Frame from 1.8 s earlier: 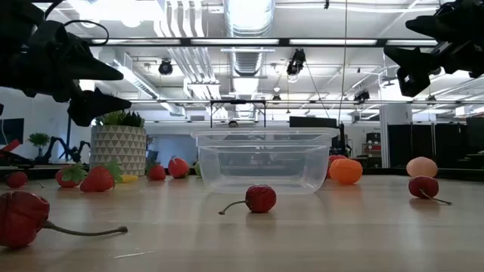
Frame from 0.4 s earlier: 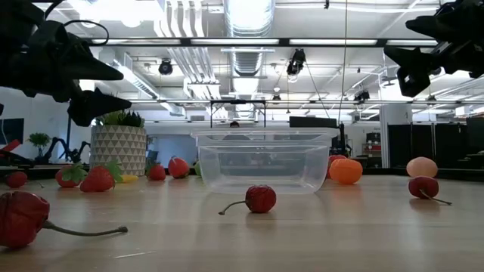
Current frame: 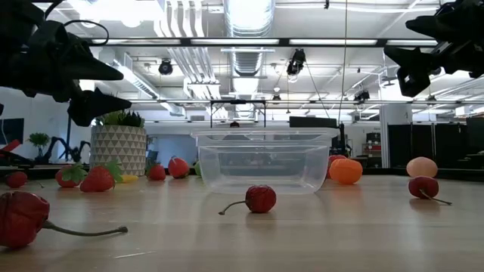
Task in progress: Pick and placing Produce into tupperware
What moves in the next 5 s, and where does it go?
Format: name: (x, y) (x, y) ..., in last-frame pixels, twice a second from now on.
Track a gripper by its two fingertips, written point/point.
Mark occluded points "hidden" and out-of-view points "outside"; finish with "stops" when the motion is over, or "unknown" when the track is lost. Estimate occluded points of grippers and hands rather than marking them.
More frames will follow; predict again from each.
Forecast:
robot's left gripper: (128, 115)/(123, 92) (128, 115)/(123, 92) (128, 115)/(123, 92) (129, 115)/(129, 95) (137, 80)/(135, 43) (134, 79)/(134, 44) (136, 65)/(132, 28) (139, 73)/(137, 36) stops
robot's right gripper: (404, 28)/(384, 52) (404, 28)/(384, 52) (403, 28)/(383, 52) (380, 21)/(372, 48) (380, 6)/(370, 32) (372, 8)/(363, 34) (389, 86)/(399, 105) (462, 122)/(470, 137) (418, 153)/(409, 156) (426, 157)/(440, 165) (431, 178)/(473, 185)

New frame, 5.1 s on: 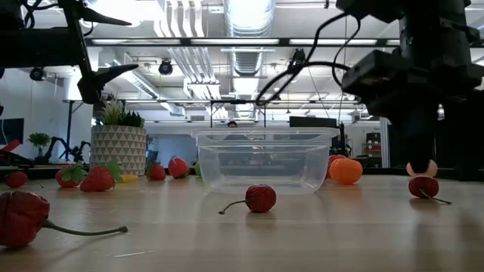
dark red cherry: (423, 187) (424, 187) (424, 187) (419, 180) (383, 136) (296, 102) (257, 174) (237, 177) stops
robot's left gripper: (140, 73)/(137, 36) (140, 73)/(137, 35) (140, 74)/(138, 37) (140, 75)/(138, 37) (141, 74)/(138, 37) (140, 73)/(138, 37) (140, 71)/(138, 35) (146, 46)/(145, 13) (75, 93)/(51, 79) (35, 126)/outside (30, 158)/(8, 161)
robot's right gripper: (419, 174)/(462, 182) (402, 183)/(444, 190) (409, 187)/(436, 191) (409, 187)/(429, 191) (378, 126)/(390, 131) (291, 99)/(299, 105) (267, 108)/(285, 119) (283, 63)/(301, 74) (308, 76)/(324, 82) (314, 84)/(328, 86) (314, 94)/(327, 95)

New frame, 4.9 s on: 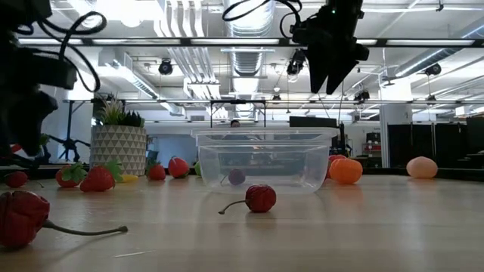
dark red cherry: (16, 180) (16, 180) (16, 180) (16, 180) (16, 180) (16, 180) (45, 158) hidden hidden hidden (259, 178)
robot's left gripper: (32, 154)/(6, 156) (12, 173)/(4, 179) (22, 176)/(21, 183) (19, 170)/(24, 172) (13, 182)/(17, 185) (16, 185)/(18, 186) (52, 162)/(53, 162) (201, 91)/(202, 89) (244, 122)/(246, 118) (221, 112)/(235, 97) (214, 62)/(228, 39)
robot's right gripper: (315, 93)/(328, 94) (308, 96)/(322, 97) (307, 96)/(321, 99) (304, 95)/(319, 99) (301, 94)/(316, 99) (300, 94)/(315, 98) (300, 94)/(315, 98) (302, 82)/(318, 87) (343, 41)/(362, 50) (374, 77)/(391, 80) (420, 122)/(440, 117)

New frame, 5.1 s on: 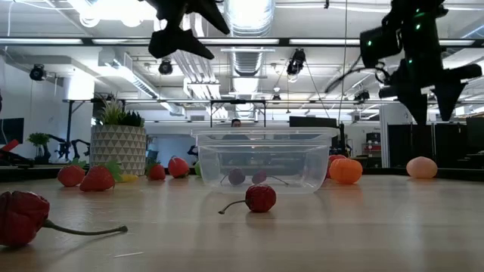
pale pink peach: (422, 168) (422, 168) (422, 168) (422, 168) (422, 168) (423, 168) (416, 163) (368, 138) (321, 113) (287, 108) (267, 121)
robot's left gripper: (212, 57)/(226, 35) (200, 45)/(211, 30) (194, 47)/(204, 35) (196, 47)/(205, 35) (194, 51)/(203, 41) (194, 51)/(203, 41) (194, 52)/(203, 41) (194, 52)/(203, 42) (186, 60)/(194, 53) (175, 65)/(182, 58) (160, 74)/(168, 67)
robot's right gripper: (424, 128)/(446, 121) (409, 147)/(434, 143) (406, 159)/(436, 151) (406, 161)/(440, 155) (407, 174)/(441, 168) (413, 177)/(442, 170) (413, 177)/(441, 170) (393, 162)/(420, 160) (311, 109)/(334, 123) (261, 109)/(281, 128) (258, 103)/(279, 119)

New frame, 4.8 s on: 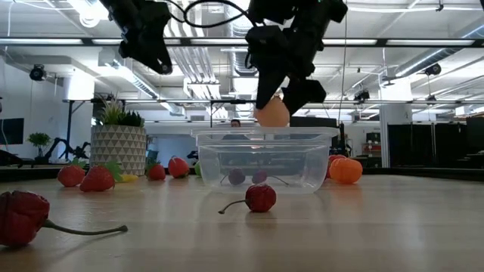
pale pink peach: (271, 113) (259, 131) (247, 150) (234, 168) stops
red strawberry with green leaves: (71, 175) (71, 175) (71, 175) (71, 175) (69, 175) (67, 175) (66, 175) (72, 175) (97, 155) (155, 149) (226, 161)
robot's left gripper: (162, 73)/(170, 67) (154, 85)/(159, 77) (112, 120)/(129, 114) (71, 139)/(92, 137) (52, 157)/(86, 159) (47, 173)/(82, 176) (47, 179)/(77, 180) (61, 179)/(77, 180) (76, 171)/(90, 170) (203, 90)/(210, 79) (238, 126)/(247, 110)
robot's right gripper: (261, 108)/(278, 122) (262, 91)/(283, 108) (280, 42)/(300, 58) (312, 38)/(330, 51) (313, 40)/(330, 52) (314, 40)/(330, 52) (313, 40)/(329, 52) (313, 39)/(329, 51) (313, 39)/(329, 52) stops

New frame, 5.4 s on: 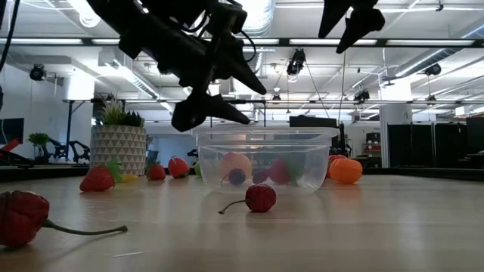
small orange: (346, 172) (346, 172) (346, 172) (346, 172) (346, 172) (346, 171) (346, 169) (345, 165) (315, 107) (292, 108) (287, 165)
robot's left gripper: (247, 120)/(261, 94) (218, 110)/(235, 80) (193, 82)/(203, 59) (171, 105)/(180, 89) (164, 117)/(172, 102) (163, 117)/(171, 103) (163, 117)/(171, 102) (164, 117)/(171, 102) (164, 118)/(171, 103) (151, 125)/(158, 112) (137, 130)/(144, 118)
robot's right gripper: (321, 40)/(338, 53) (351, 79)/(362, 88) (370, 137)/(364, 137) (339, 135)/(341, 137) (347, 166)/(341, 160) (345, 180)/(344, 173) (343, 181)/(343, 176) (342, 175)/(342, 173) (312, 103)/(313, 110) (278, 99)/(279, 112) (278, 96)/(280, 112)

